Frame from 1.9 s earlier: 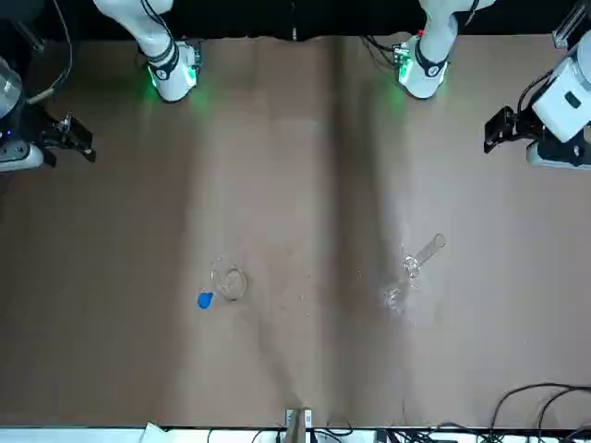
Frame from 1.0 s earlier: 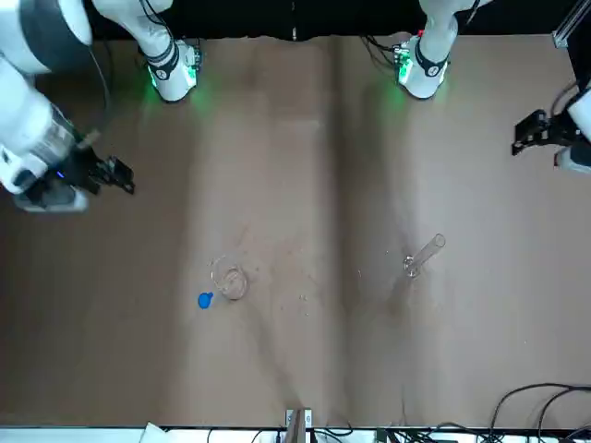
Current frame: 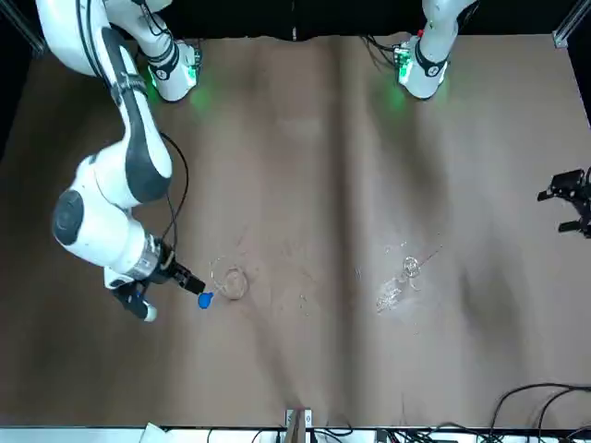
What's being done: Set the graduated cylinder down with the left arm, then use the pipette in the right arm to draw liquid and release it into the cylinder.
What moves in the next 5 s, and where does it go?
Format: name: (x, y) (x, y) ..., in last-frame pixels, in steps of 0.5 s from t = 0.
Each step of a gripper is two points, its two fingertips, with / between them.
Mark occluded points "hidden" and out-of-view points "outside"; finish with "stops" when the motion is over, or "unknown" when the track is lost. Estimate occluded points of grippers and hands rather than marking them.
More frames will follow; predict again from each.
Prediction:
left gripper: (200, 294)/(204, 287) (204, 308)/(209, 299) (206, 311)/(211, 303) (206, 312)/(211, 304) (203, 311)/(209, 302) (201, 310)/(206, 300) (199, 309)/(204, 300) (196, 308)/(202, 299) (196, 308)/(202, 299) (197, 308)/(202, 299) (198, 301)/(203, 292)
right gripper: (538, 198)/(559, 230) (515, 224)/(525, 260) (479, 239)/(486, 277) (450, 243)/(455, 282) (438, 243)/(440, 280) (432, 244)/(432, 277) (424, 247)/(424, 273) (417, 250)/(417, 270) (414, 252)/(415, 268) (414, 253)/(415, 268) (409, 253)/(409, 268)

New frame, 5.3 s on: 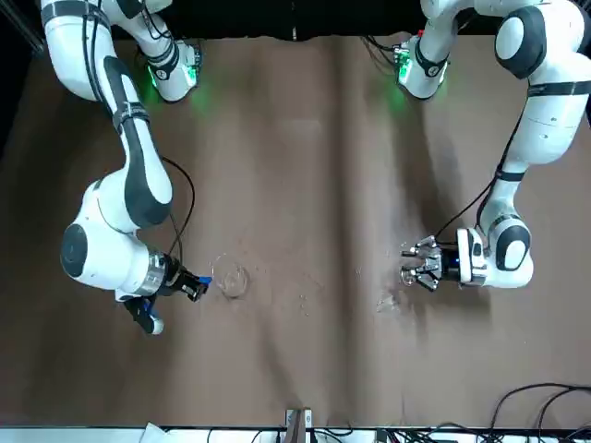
glass pipette with blue bulb: (219, 277) (211, 278) (209, 275) (208, 274) (207, 275) (204, 277) (202, 279) (199, 281) (200, 279) (203, 276) (210, 272)
clear glass graduated cylinder: (420, 261) (418, 263) (419, 264) (416, 264) (401, 266) (368, 265) (339, 262) (319, 257) (316, 256) (319, 258) (320, 258)
left gripper: (200, 293)/(205, 284) (191, 294)/(196, 285) (188, 292)/(193, 283) (186, 291)/(191, 283) (185, 292)/(190, 284) (182, 295)/(186, 287) (178, 297)/(182, 289) (174, 298)/(178, 290) (174, 297)/(178, 289) (175, 296)/(180, 288) (181, 292)/(185, 284)
right gripper: (402, 254)/(402, 269) (398, 257)/(398, 269) (401, 259)/(401, 269) (398, 258)/(398, 269) (384, 259)/(384, 269) (353, 260)/(353, 269) (326, 258)/(326, 267) (308, 253)/(308, 263) (304, 251)/(304, 263) (306, 245)/(306, 271) (319, 248)/(320, 281)

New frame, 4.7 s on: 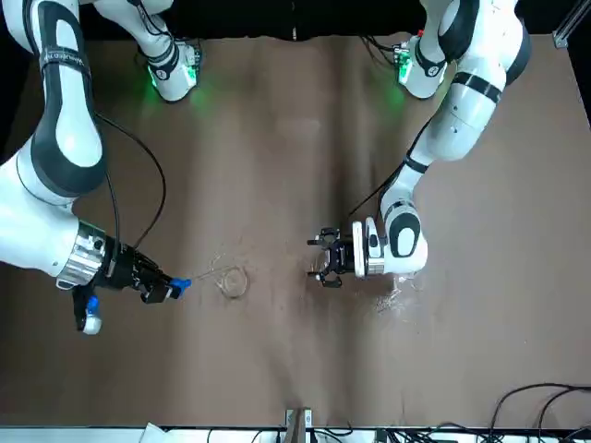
glass pipette with blue bulb: (204, 275) (212, 270) (220, 266) (229, 261) (238, 254) (246, 247) (253, 246) (261, 245) (272, 246) (280, 247) (283, 248)
left gripper: (175, 295)/(180, 287) (183, 291)/(188, 282) (191, 286)/(195, 277) (199, 281)/(203, 272) (208, 275)/(211, 266) (216, 269)/(218, 260) (223, 268)/(226, 258) (231, 267)/(234, 258) (243, 266)/(246, 258) (252, 266)/(255, 257) (256, 265)/(260, 256)
right gripper: (307, 243)/(307, 274) (325, 251)/(326, 285) (342, 258)/(345, 295) (361, 266)/(365, 305) (397, 256)/(406, 297) (433, 242)/(446, 283) (461, 218)/(469, 244) (489, 194)/(491, 204) (482, 185)/(485, 194) (477, 179)/(480, 188) (480, 179)/(482, 187)

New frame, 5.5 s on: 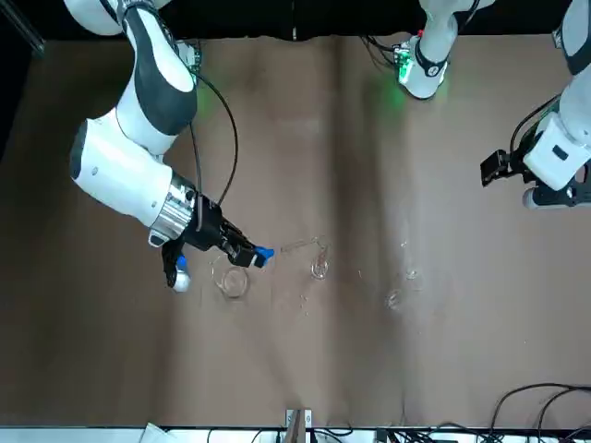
left gripper: (260, 264)/(264, 256) (263, 265)/(267, 257) (264, 267)/(268, 258) (265, 266)/(268, 258) (264, 266)/(268, 258) (268, 263)/(271, 256) (268, 263)/(272, 255) (270, 261)/(274, 254) (272, 259)/(275, 252) stops

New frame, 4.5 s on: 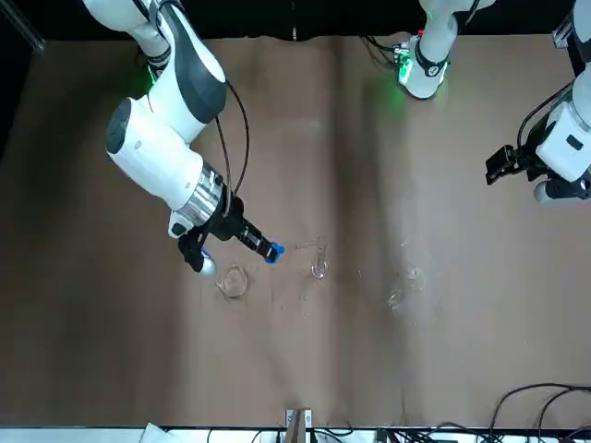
glass pipette with blue bulb: (295, 247) (295, 247) (295, 246) (296, 246) (296, 246) (296, 246) (296, 247) (296, 247) (296, 247) (294, 244) (282, 245)
left gripper: (272, 258)/(276, 251) (273, 256)/(277, 250) (274, 254)/(277, 248) (275, 253)/(278, 247) (275, 253)/(278, 248) (275, 254)/(278, 248) (275, 254)/(278, 248) (275, 254)/(278, 248) (274, 252)/(277, 247) (273, 249)/(276, 243) (258, 250)/(261, 244)
right gripper: (487, 176)/(489, 185) (487, 176)/(489, 185) (487, 176)/(489, 185) (487, 176)/(489, 185) (487, 176)/(489, 185) (487, 176)/(489, 185) (487, 176)/(489, 185) (487, 176)/(489, 185) (485, 176)/(487, 184) (481, 173)/(483, 181) (478, 168)/(479, 176)

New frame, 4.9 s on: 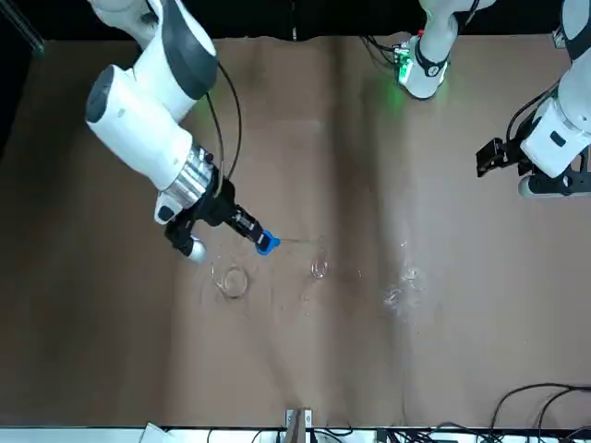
glass pipette with blue bulb: (288, 242) (240, 263) (201, 278) (194, 277) (201, 275) (212, 273) (219, 275) (222, 279) (221, 286) stops
left gripper: (265, 246)/(268, 241) (214, 269)/(217, 263) (175, 286)/(177, 280) (168, 287)/(171, 280) (178, 283)/(180, 276) (193, 279)/(194, 273) (203, 280)/(205, 272) (209, 282)/(210, 272) (211, 281)/(211, 269) (176, 249)/(178, 237) (142, 217)/(145, 206)

